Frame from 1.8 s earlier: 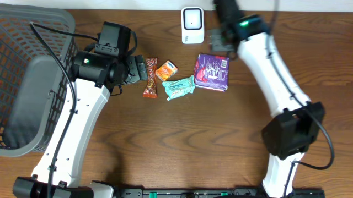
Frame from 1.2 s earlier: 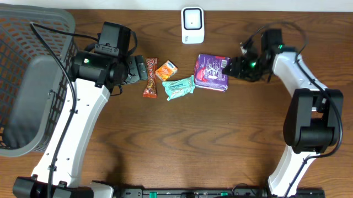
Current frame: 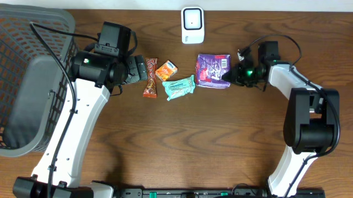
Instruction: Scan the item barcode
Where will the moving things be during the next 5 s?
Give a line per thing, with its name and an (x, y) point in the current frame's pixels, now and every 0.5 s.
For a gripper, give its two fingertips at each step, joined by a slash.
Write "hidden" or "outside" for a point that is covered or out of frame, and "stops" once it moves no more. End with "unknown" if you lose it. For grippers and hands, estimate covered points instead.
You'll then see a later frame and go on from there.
purple and pink packet: (213, 71) (235, 71) (238, 68) (230, 67) (223, 69) (218, 59) (211, 30) (202, 11) (244, 21) (310, 61) (348, 88)
right gripper: (222, 76)/(226, 79) (236, 71)/(240, 71) (217, 70)/(232, 67) (209, 71)/(226, 69) (218, 73)/(227, 74) (223, 64)/(227, 67) (217, 39)/(220, 42) (207, 21)/(210, 26) (248, 31)/(251, 35) outside outside

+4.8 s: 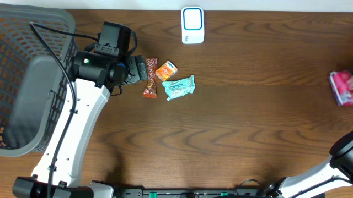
right gripper: outside (302, 54)/(312, 64) (196, 79)/(207, 81) (180, 85)/(191, 88) (183, 89)/(191, 90) (185, 90)/(192, 91) (177, 89)/(191, 90) (182, 89)/(191, 90) (184, 89)/(191, 88) (181, 87)/(189, 84) (182, 86)/(189, 83)

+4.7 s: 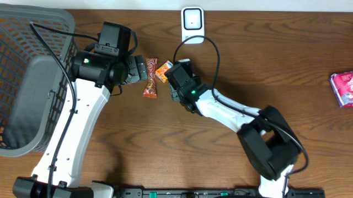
teal wipes pack: hidden hidden (202, 78) (204, 92) (200, 95) (197, 98) (196, 98) (194, 99) (189, 99) (186, 95) (187, 85)
right gripper: (180, 87)/(189, 83) (184, 86)/(189, 83) (195, 78)/(199, 81) (199, 90)/(203, 93) (197, 93)/(202, 95) (194, 95)/(201, 97) (196, 92)/(205, 93) (189, 95)/(197, 97) (184, 95)/(190, 98) (183, 92)/(187, 94) (183, 81)/(187, 84)

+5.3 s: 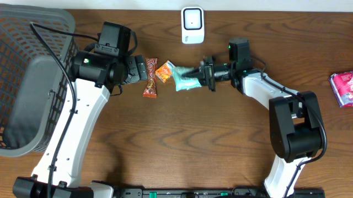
teal wipes pack: (186, 78) (186, 61) (190, 38) (192, 17) (209, 13) (280, 33) (320, 61) (322, 73) stops
right gripper: (181, 75)/(185, 78) (183, 58)/(186, 61) (187, 37)/(191, 41) (190, 16)/(193, 20) (206, 12)/(209, 16) (282, 31)/(285, 34) (321, 54)/(325, 58) (310, 50)/(321, 59) (228, 50)/(239, 55) (172, 64)/(183, 68) (162, 70)/(173, 75)

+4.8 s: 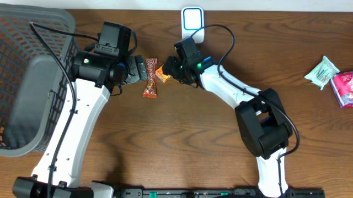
small orange pack: (166, 71) (165, 71) (167, 73) (186, 78) (198, 81) hidden hidden (203, 85) (205, 94) (203, 95) hidden
right gripper: (163, 69)/(173, 74) (162, 72)/(172, 76) (165, 79)/(171, 80) (188, 73)/(199, 76) (192, 77)/(209, 78) (180, 86)/(202, 82) (189, 82)/(205, 81) (201, 82)/(212, 84) (214, 86)/(223, 90) (210, 86)/(217, 89) (196, 96)/(209, 91)

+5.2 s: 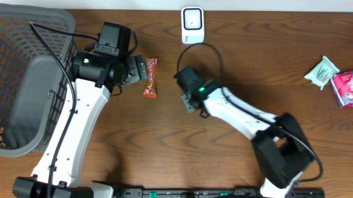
small orange pack: hidden hidden (200, 80) (214, 85) (227, 89) (232, 90) (231, 91) (216, 93) (201, 96) hidden hidden
right gripper: (188, 103)/(205, 92) (194, 100)/(203, 91) (197, 87)/(202, 86) (213, 85)/(217, 87) (229, 87)/(235, 91) (238, 86)/(247, 93) (232, 89)/(239, 93) (216, 93)/(220, 95) (201, 89)/(204, 90) (197, 55)/(202, 55) (193, 21)/(200, 20)

